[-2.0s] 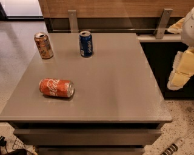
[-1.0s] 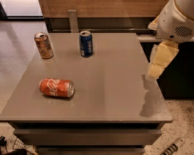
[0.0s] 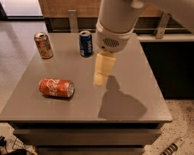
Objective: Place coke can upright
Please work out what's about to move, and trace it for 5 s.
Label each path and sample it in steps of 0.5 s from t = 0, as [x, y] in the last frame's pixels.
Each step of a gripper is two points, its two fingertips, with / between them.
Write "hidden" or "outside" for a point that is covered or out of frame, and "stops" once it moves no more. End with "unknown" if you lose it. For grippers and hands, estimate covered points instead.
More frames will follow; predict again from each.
robot gripper: [99, 87]/[102, 65] [69, 91]/[74, 69] [66, 91]/[72, 70] [55, 95]/[62, 73] [46, 99]/[54, 76] [44, 102]/[52, 78] [45, 104]/[55, 80] [49, 102]/[57, 80] [54, 97]/[57, 82] stops

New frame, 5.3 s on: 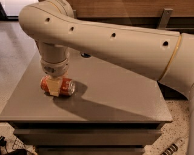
red Coca-Cola can: [58, 86] [56, 83] [56, 76] [55, 72] [54, 68] [52, 66] [49, 70] [46, 75] [47, 78] [50, 80] [51, 80]
robot gripper: [55, 95]/[58, 81] [54, 92]/[56, 78] [54, 87]/[56, 72] [52, 82]/[55, 68] [51, 78]/[53, 64] [49, 76]/[51, 63] [44, 79]/[47, 66] [39, 83]/[44, 70] [39, 86]/[45, 72] [42, 88]/[47, 74] [43, 88]/[48, 74]

